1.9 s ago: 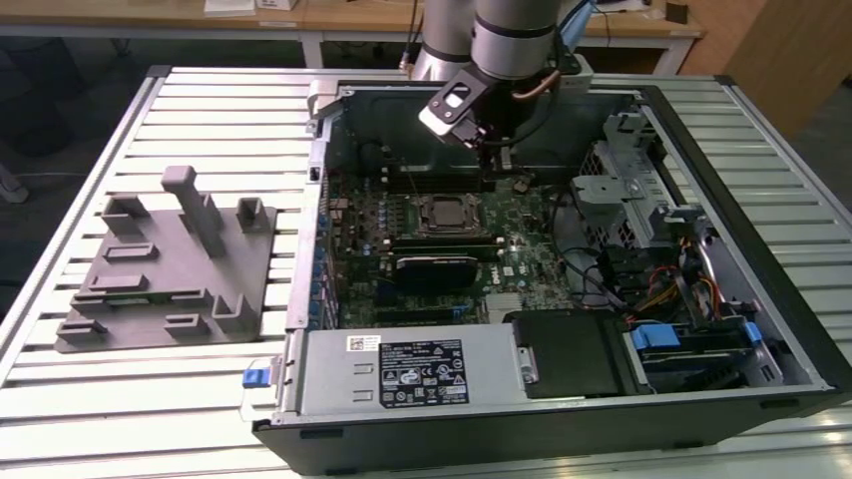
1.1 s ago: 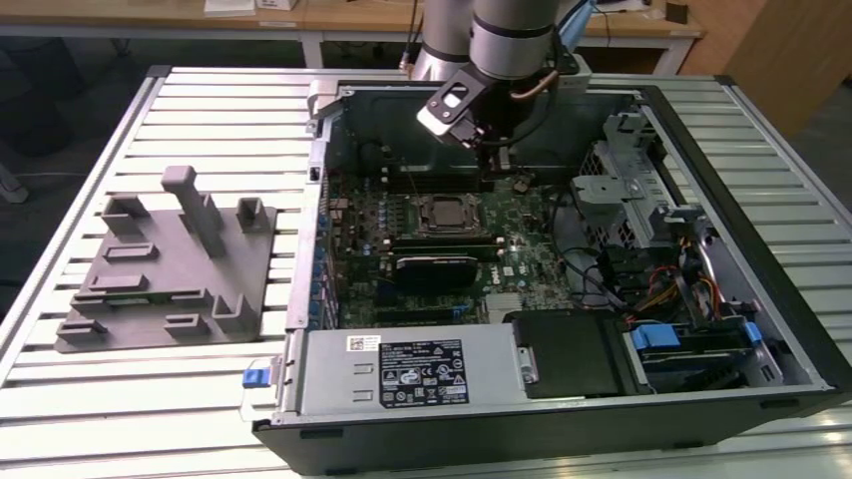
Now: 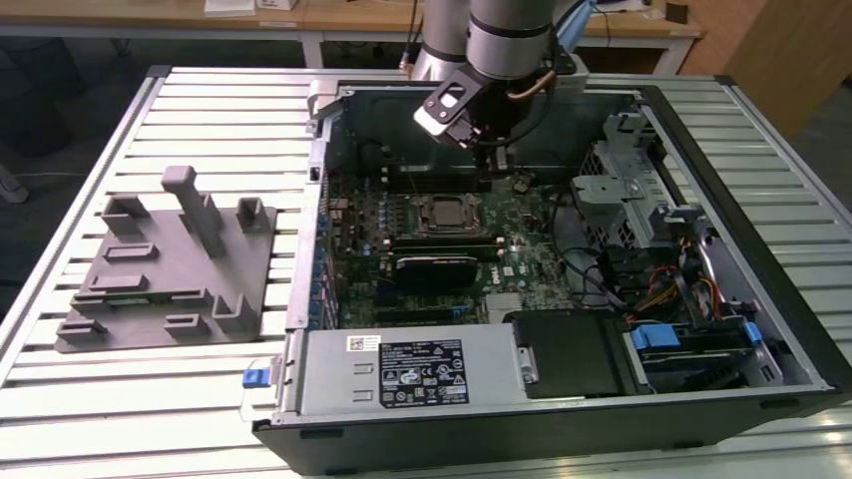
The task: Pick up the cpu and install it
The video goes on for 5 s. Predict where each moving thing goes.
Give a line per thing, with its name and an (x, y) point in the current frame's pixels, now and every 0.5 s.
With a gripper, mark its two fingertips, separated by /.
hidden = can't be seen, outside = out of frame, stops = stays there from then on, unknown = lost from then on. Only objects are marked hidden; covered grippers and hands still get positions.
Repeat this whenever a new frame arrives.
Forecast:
gripper: (480, 195)/(480, 195) (479, 195)/(479, 195) (478, 195)/(477, 195) (475, 195)/(475, 195) (469, 195)/(469, 195) (461, 196)/(461, 196) stops

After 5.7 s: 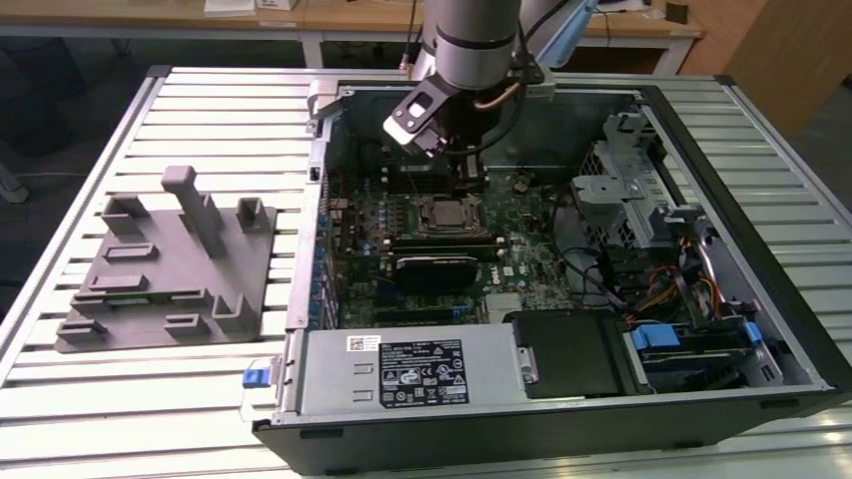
gripper: (456, 201)/(456, 201) (454, 202)/(454, 201) (451, 203)/(451, 202) (447, 204)/(447, 204) (442, 206)/(442, 206) (438, 207)/(438, 207) (435, 209)/(435, 209) (433, 212)/(433, 212) stops

